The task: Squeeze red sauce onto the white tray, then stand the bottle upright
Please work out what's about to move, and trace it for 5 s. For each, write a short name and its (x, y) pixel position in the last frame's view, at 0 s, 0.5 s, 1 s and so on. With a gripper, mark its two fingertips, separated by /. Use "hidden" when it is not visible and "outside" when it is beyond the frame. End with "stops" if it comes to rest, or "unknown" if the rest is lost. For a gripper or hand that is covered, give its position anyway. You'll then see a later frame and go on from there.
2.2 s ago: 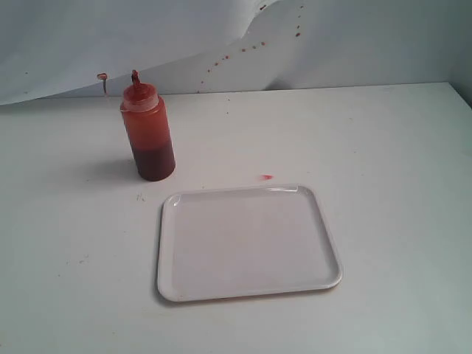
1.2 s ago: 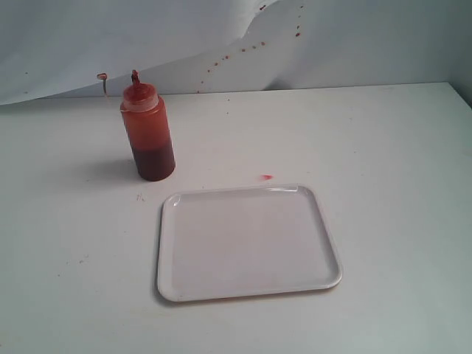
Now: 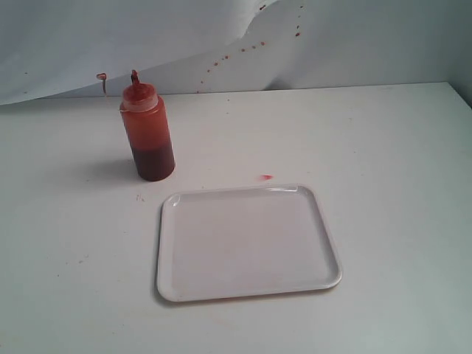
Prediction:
robot's left gripper: outside outside (112, 169)/(113, 169) (128, 168)/(128, 168) (133, 171)/(133, 171) (110, 174)/(146, 182) (103, 167)/(149, 176) (133, 161)/(172, 176) (142, 150)/(179, 166) (144, 140)/(180, 157) (155, 139)/(192, 159)

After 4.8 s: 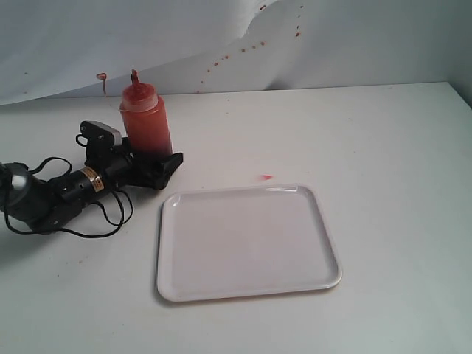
red sauce squeeze bottle: (148, 133) (149, 131) (149, 131) (150, 127) (133, 100) (107, 67) (71, 69) (78, 86) (158, 97) (146, 112) (146, 120)
robot's left gripper: (146, 140)/(183, 157) (154, 138)/(191, 158) (151, 137)/(184, 152) (155, 139)/(181, 150) (141, 119)/(170, 133) (115, 72)/(149, 107) (72, 70)/(105, 123) (69, 79)/(98, 136) (124, 57)/(132, 115) (121, 51)/(111, 104) (126, 54)/(107, 102)
robot's right gripper: outside outside outside outside outside outside outside outside outside (360, 194)/(362, 192) (322, 230)/(354, 191)

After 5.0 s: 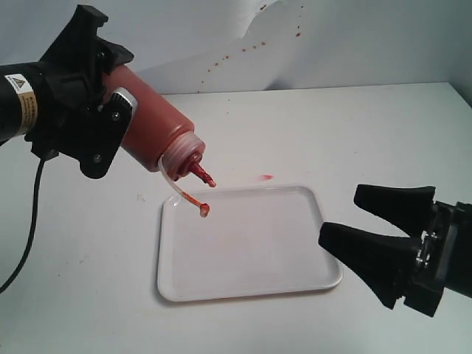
red sauce squeeze bottle: (146, 120) (149, 123) (179, 122) (181, 126) (204, 121) (209, 119) (210, 120) (210, 120) (211, 121) (207, 118) (192, 103)
robot's left gripper: (126, 54)/(107, 102) (130, 57)/(105, 100) (179, 57)/(141, 88) (189, 65)/(149, 91) (210, 63)/(170, 88) (217, 65)/(177, 90) (217, 65)/(177, 90) (219, 65)/(178, 90) (219, 66)/(178, 91) (215, 64)/(175, 88) (194, 51)/(154, 78)
robot's right gripper: (322, 230)/(354, 191) (324, 207)/(358, 176) (243, 154)/(288, 120) (208, 169)/(242, 136) (192, 156)/(229, 120) (191, 140)/(215, 116) (191, 140)/(215, 116) (183, 142)/(215, 110) (187, 137)/(211, 114) (180, 142)/(216, 108) (207, 146)/(234, 95)

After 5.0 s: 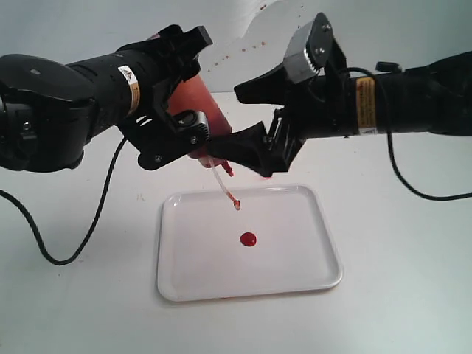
red sauce squeeze bottle: (192, 103) (197, 82) (145, 52) (124, 41) (147, 55) (158, 67) (162, 78) (161, 78) (174, 83) (195, 89) (188, 110)
robot's left gripper: (194, 51)/(154, 78) (170, 39)/(153, 88) (92, 20)/(121, 72) (111, 41)/(144, 80) (155, 69)/(174, 97) (176, 109)/(186, 135) (177, 111)/(186, 137) (176, 109)/(186, 136) (165, 103)/(188, 131) (144, 109)/(177, 135) (90, 131)/(137, 154)
robot's right gripper: (207, 146)/(234, 95) (263, 113)/(293, 69) (261, 107)/(290, 64) (225, 84)/(249, 65) (146, 71)/(186, 33) (120, 72)/(171, 42) (126, 74)/(164, 53) (128, 66)/(167, 48) (145, 79)/(183, 62) (184, 95)/(222, 84) (169, 104)/(203, 92)

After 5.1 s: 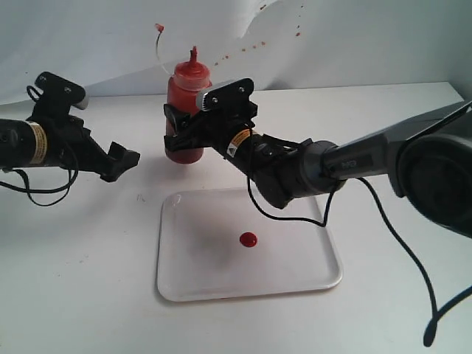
red sauce squeeze bottle: (187, 113) (185, 122) stops
robot's left gripper: (91, 135)/(138, 158) (106, 152)/(149, 172) (110, 145)/(153, 164) (113, 134)/(148, 147) (98, 92)/(98, 92) outside outside outside outside outside outside
robot's right gripper: (168, 106)/(201, 94) (165, 119)/(195, 103) (128, 73)/(183, 48) outside outside outside (394, 14)/(394, 14) stops

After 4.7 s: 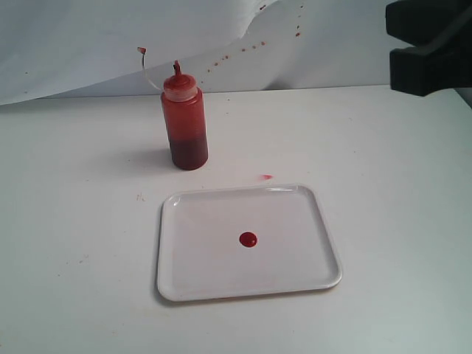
robot's right gripper: (394, 13)/(394, 13) (394, 13)/(394, 13) (394, 13)/(394, 13) outside outside outside outside stops

